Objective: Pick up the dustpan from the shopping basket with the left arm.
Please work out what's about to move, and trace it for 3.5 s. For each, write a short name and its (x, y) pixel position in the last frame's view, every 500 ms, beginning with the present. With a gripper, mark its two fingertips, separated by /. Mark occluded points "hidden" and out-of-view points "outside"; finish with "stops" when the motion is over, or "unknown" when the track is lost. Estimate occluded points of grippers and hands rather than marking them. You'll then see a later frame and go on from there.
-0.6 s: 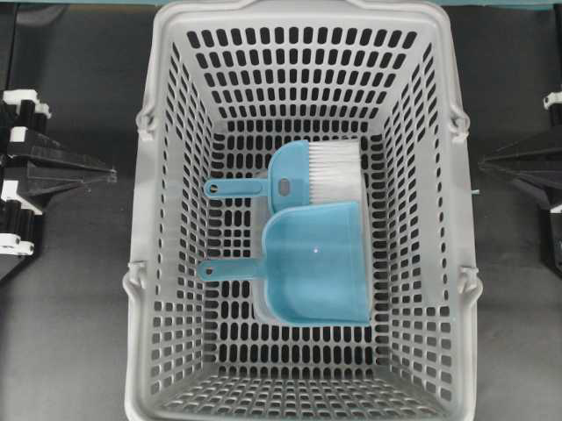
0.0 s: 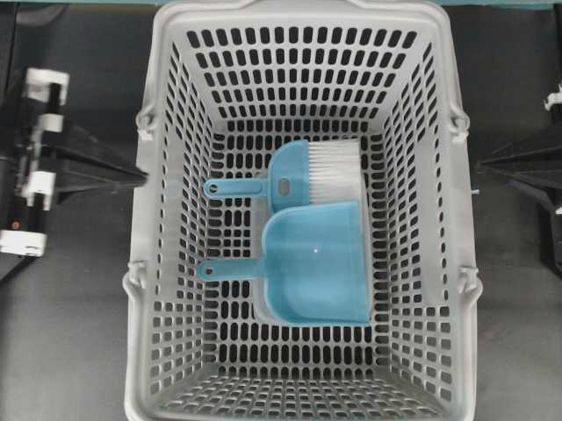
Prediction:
blue plastic dustpan: (304, 265) (304, 265) (304, 265) (303, 265) (302, 266) (304, 256) (309, 239) (314, 222)
left gripper: (148, 175)/(146, 182) (184, 188)/(181, 218) (221, 201)/(217, 255) (243, 215)/(237, 278) (239, 232)/(233, 280) (238, 229)/(233, 268) (239, 214)/(235, 248) (240, 199)/(236, 227)
right gripper: (476, 163)/(476, 169) (485, 151)/(489, 177) (495, 138)/(501, 185) (501, 132)/(510, 191) (503, 134)/(511, 194) (505, 135)/(513, 195) stops

